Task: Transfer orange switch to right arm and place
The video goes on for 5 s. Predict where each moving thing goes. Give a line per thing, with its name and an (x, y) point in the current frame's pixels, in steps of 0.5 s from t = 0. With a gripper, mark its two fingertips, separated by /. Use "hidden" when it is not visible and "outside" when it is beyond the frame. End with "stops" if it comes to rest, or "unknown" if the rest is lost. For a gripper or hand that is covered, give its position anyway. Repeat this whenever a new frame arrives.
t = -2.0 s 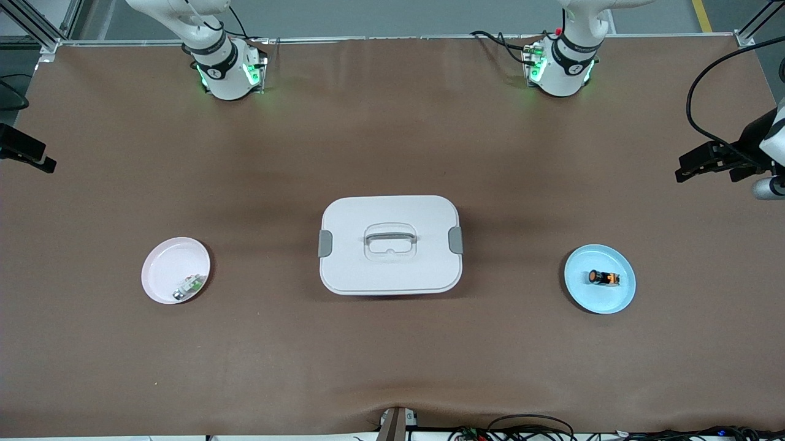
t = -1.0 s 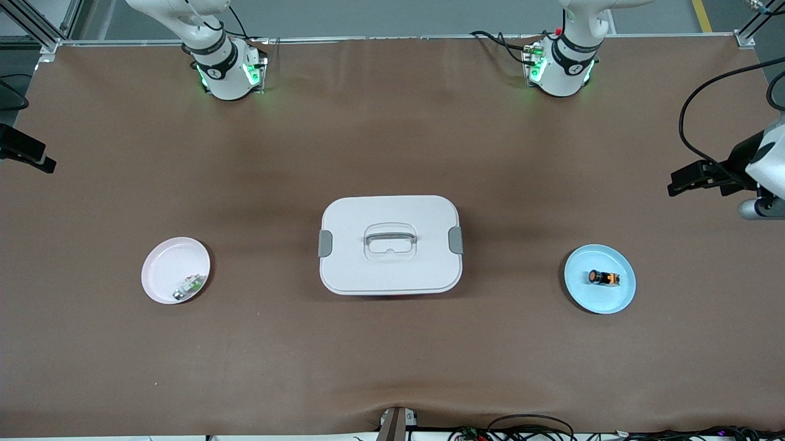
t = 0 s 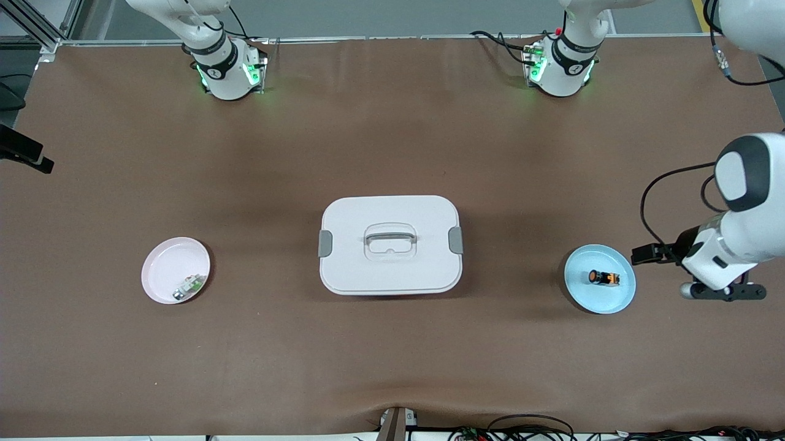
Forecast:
robot's left gripper: (635, 261)/(675, 261) (615, 271)/(652, 276) (607, 271)/(642, 277) (597, 277)/(631, 282) (591, 276)/(623, 280) (593, 277)/(625, 282) (592, 279)/(623, 283) (591, 280)/(623, 283) (588, 278)/(619, 282) stops

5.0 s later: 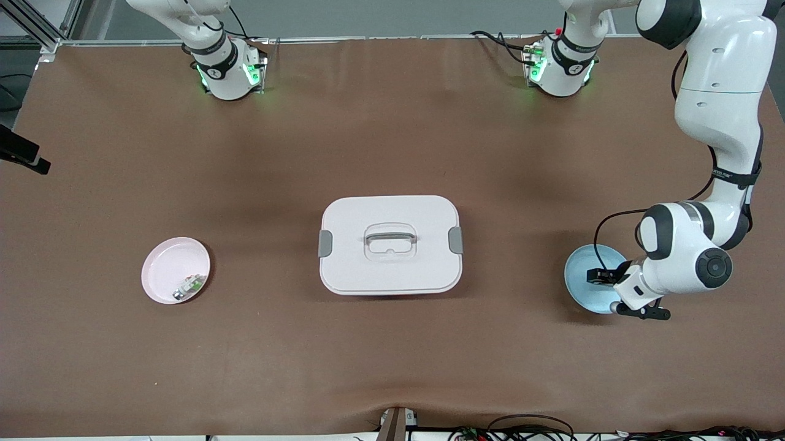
orange and black switch: (604, 278) (602, 278) (603, 280) (606, 284) (604, 291) (595, 291) (583, 294) (536, 277) (480, 255) (379, 207) (332, 188)
robot's left gripper: (590, 279)/(614, 282) (589, 280)/(613, 283) (591, 283)/(615, 283) (595, 287)/(618, 280) (597, 298)/(616, 281) (585, 308)/(594, 282) (580, 317)/(580, 286) (559, 317)/(553, 282) (481, 284)/(477, 248) (367, 228)/(368, 195) (323, 206)/(327, 176)
robot's right gripper: outside/(46, 169) outside/(44, 169) outside/(44, 169) outside/(45, 169) outside/(45, 169) outside/(44, 169) outside/(41, 169) outside/(36, 169) (25, 174)/(67, 166) (72, 169)/(99, 152) (92, 197)/(112, 179)

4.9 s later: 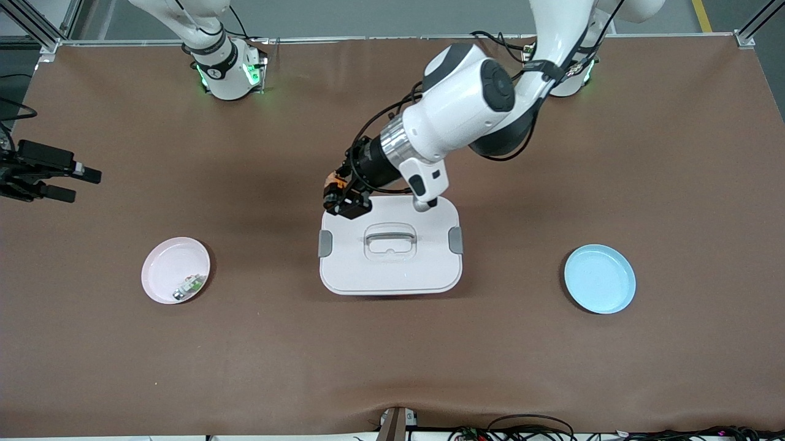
orange and black switch: (335, 189) (324, 186) (323, 185) stops
robot's left gripper: (330, 210)/(334, 179) (321, 207)/(323, 176) (318, 205)/(320, 175) stops
robot's right gripper: (77, 196)/(101, 179) (132, 197)/(148, 184) (191, 183)/(210, 175) (234, 179)/(256, 176) (263, 178)/(283, 175) (284, 176)/(306, 173) (297, 182)/(318, 180) (308, 182)/(330, 181) (313, 183)/(333, 182) (320, 185)/(331, 184) (320, 185)/(331, 184)

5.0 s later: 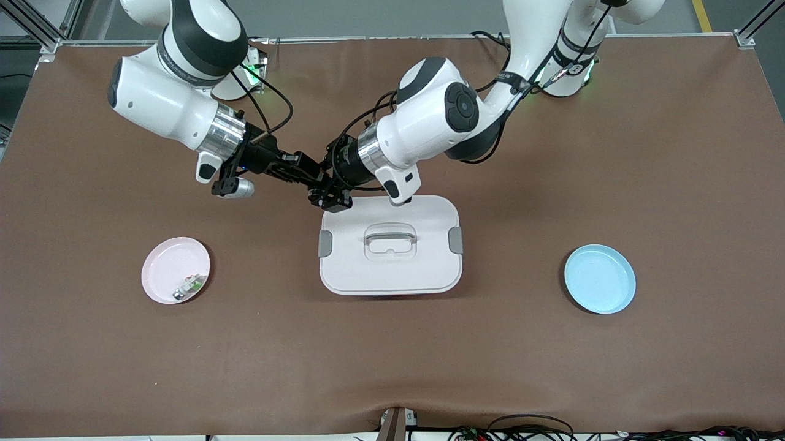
orange and black switch: (318, 181) (314, 183) (290, 195) (265, 208) (236, 221) (204, 234) (176, 248) (163, 255) (170, 255) (180, 256) (176, 260)
robot's left gripper: (314, 201)/(317, 171) (316, 206)/(319, 166) (324, 213)/(325, 172) (361, 224)/(363, 183) (451, 230)/(450, 186) (587, 212)/(594, 167) (635, 201)/(656, 162) (670, 195)/(696, 159) (714, 183)/(750, 156) (753, 171)/outside (718, 185)/(757, 170)
robot's right gripper: (320, 185)/(331, 184) (321, 184)/(332, 184) (306, 192)/(322, 187) (273, 209)/(288, 198) (223, 224)/(236, 210) (189, 240)/(200, 225) (167, 257)/(177, 242) (151, 264)/(160, 250) (165, 263)/(173, 250) (175, 264)/(183, 251) (171, 268)/(178, 254)

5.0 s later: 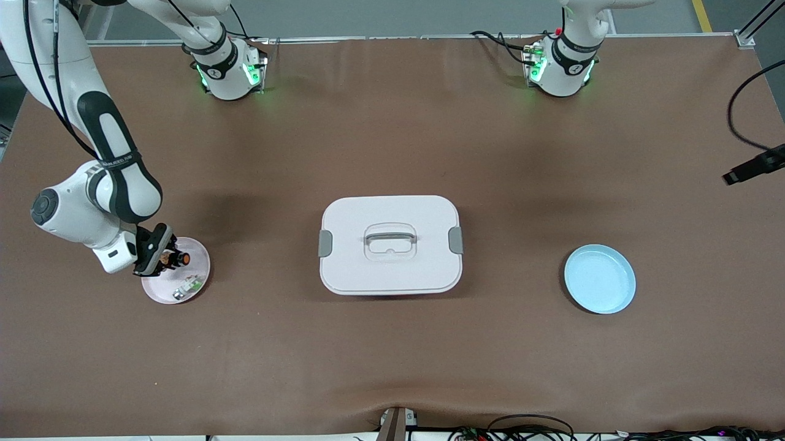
robot's left gripper: (726, 181)/(765, 165) (666, 219)/(702, 208) (676, 214)/(722, 205) (688, 190)/(738, 183) (690, 182)/(740, 175) (687, 181)/(737, 175) (686, 180)/(737, 176) (686, 181)/(737, 177) (684, 184)/(734, 180) (680, 185)/(731, 182) (694, 183)/(747, 179)
robot's right gripper: (171, 268)/(178, 254) (170, 269)/(177, 256) (165, 274)/(179, 248) (156, 275)/(171, 245) (108, 258)/(133, 229) (83, 251)/(115, 224) (40, 220)/(82, 202) outside/(21, 175) outside/(7, 173) outside/(46, 160) outside/(50, 146)

